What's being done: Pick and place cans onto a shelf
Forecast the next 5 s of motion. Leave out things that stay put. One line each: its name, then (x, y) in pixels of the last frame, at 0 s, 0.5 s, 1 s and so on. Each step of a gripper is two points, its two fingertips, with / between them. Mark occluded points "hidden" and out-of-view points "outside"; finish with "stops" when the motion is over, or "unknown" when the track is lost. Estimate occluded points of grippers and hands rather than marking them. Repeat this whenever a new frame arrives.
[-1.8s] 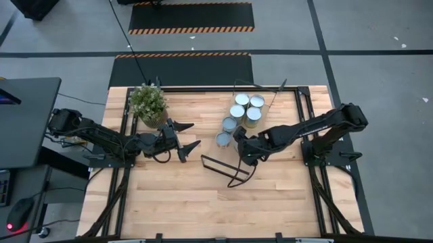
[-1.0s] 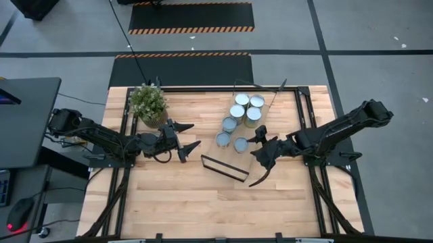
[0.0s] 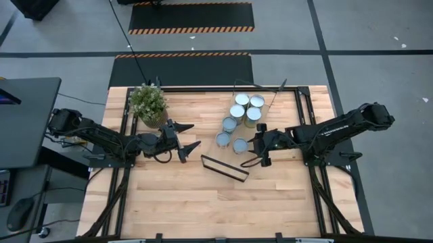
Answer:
robot's left gripper: (194, 126)/(201, 141) (194, 126)/(201, 141) (194, 126)/(201, 142) (194, 125)/(201, 141) (194, 125)/(201, 141) (194, 126)/(201, 142) (194, 130)/(200, 145) (195, 134)/(200, 148) (187, 146)/(193, 161) (155, 156)/(167, 165) (147, 142)/(161, 151)
robot's right gripper: (249, 151)/(247, 143) (246, 149)/(245, 141) (250, 145)/(250, 137) (246, 152)/(246, 144) (241, 149)/(241, 141) (245, 143)/(246, 134) (253, 149)/(254, 141) (257, 152)/(257, 143) (261, 154)/(260, 145) (261, 159)/(260, 150) (260, 158)/(259, 149)

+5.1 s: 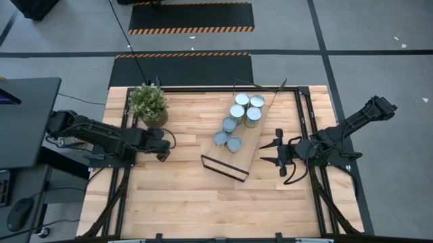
short teal can: hidden hidden hidden hidden (166, 148) hidden hidden hidden hidden (198, 157) (201, 151)
robot's left gripper: (150, 141)/(163, 150) (152, 139)/(165, 148) (154, 140)/(167, 148) (163, 146)/(175, 155) (168, 143)/(179, 154) (157, 152)/(170, 159) (161, 147)/(175, 154) (163, 149)/(176, 155) (171, 150)/(179, 157) (196, 151)/(197, 164) (204, 145)/(203, 158)

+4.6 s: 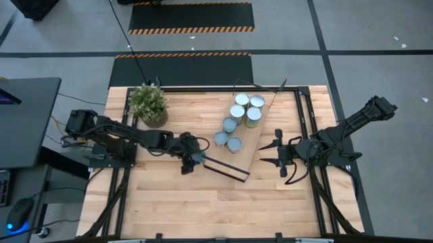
short teal can: (198, 157) (201, 150) (205, 142) (206, 145) (208, 148) (211, 150) (213, 152) (213, 152) (213, 152) hidden (191, 156)
robot's left gripper: (198, 151)/(199, 164) (204, 143)/(202, 156) (207, 137)/(202, 149) (207, 141)/(205, 154) (209, 142)/(207, 155) (212, 147)/(210, 160) (215, 147)/(212, 160) (215, 149)/(213, 161) (215, 147)/(213, 163) (209, 146)/(207, 163) (192, 145)/(194, 161)

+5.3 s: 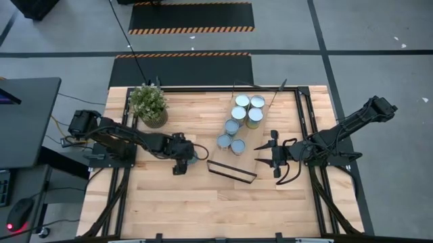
short teal can: (190, 157) (191, 157) (193, 158) (194, 160) (195, 160) (196, 159) (197, 159) (201, 140) (212, 122) (217, 129) (225, 129)
robot's left gripper: (187, 147)/(188, 164) (187, 148)/(189, 165) (187, 152)/(191, 168) (190, 151)/(194, 167) (195, 154)/(199, 169) (197, 157)/(201, 168) (196, 154)/(201, 165) (199, 135)/(205, 146) (213, 115)/(219, 128) (219, 124)/(223, 136) (226, 125)/(229, 136)
robot's right gripper: (255, 159)/(254, 150) (255, 158)/(254, 149) (253, 149)/(251, 140) (264, 134)/(264, 126) (268, 131)/(269, 123) (270, 124)/(273, 116) (269, 124)/(271, 116) (266, 124)/(268, 115) (254, 122)/(256, 110) (246, 125)/(248, 112) (243, 131)/(244, 118)

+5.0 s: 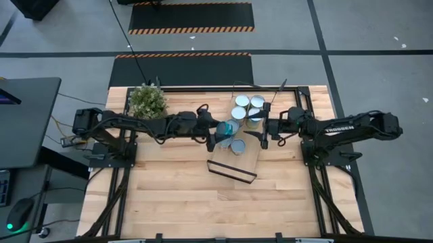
short teal can: (225, 129) (230, 124) (231, 117) (227, 115) (223, 112) (223, 111) (226, 121) (212, 138) (212, 128) (212, 117) (212, 116)
robot's left gripper: (226, 125)/(229, 136) (231, 118)/(235, 131) (233, 109)/(237, 124) (229, 106)/(232, 122) (226, 104)/(229, 120) (224, 102)/(227, 118) (229, 113)/(232, 127) (212, 129)/(213, 143) (211, 121)/(211, 133) (214, 110)/(215, 121) (213, 109)/(214, 119)
robot's right gripper: (243, 131)/(244, 118) (241, 126)/(243, 113) (242, 120)/(247, 109) (229, 119)/(234, 109) (223, 121)/(231, 112) (221, 123)/(229, 116) (241, 124)/(249, 114) (228, 135)/(229, 122) (229, 132)/(229, 116) (221, 128)/(224, 111) (213, 123)/(217, 108)

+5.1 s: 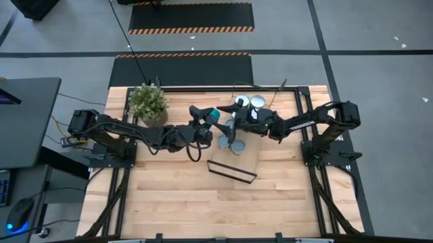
short teal can: (212, 116) (213, 116) (213, 115) (214, 114) (217, 111) (223, 105) (231, 117) (241, 138) (254, 153) (252, 161) (249, 165)
robot's left gripper: (213, 109)/(214, 120) (215, 111)/(215, 122) (215, 110)/(217, 122) (214, 108)/(219, 122) (215, 110)/(220, 125) (215, 111)/(221, 127) (211, 122)/(213, 141) (213, 129)/(214, 146) (214, 133)/(214, 151) stops
robot's right gripper: (213, 122)/(217, 108) (214, 120)/(216, 111) (214, 119)/(216, 112) (214, 117)/(216, 110) (216, 114)/(218, 107) (224, 109)/(227, 103) (232, 120)/(234, 112) (243, 140)/(245, 133) (255, 154)/(257, 147) (254, 162)/(254, 157) (252, 167)/(251, 163)

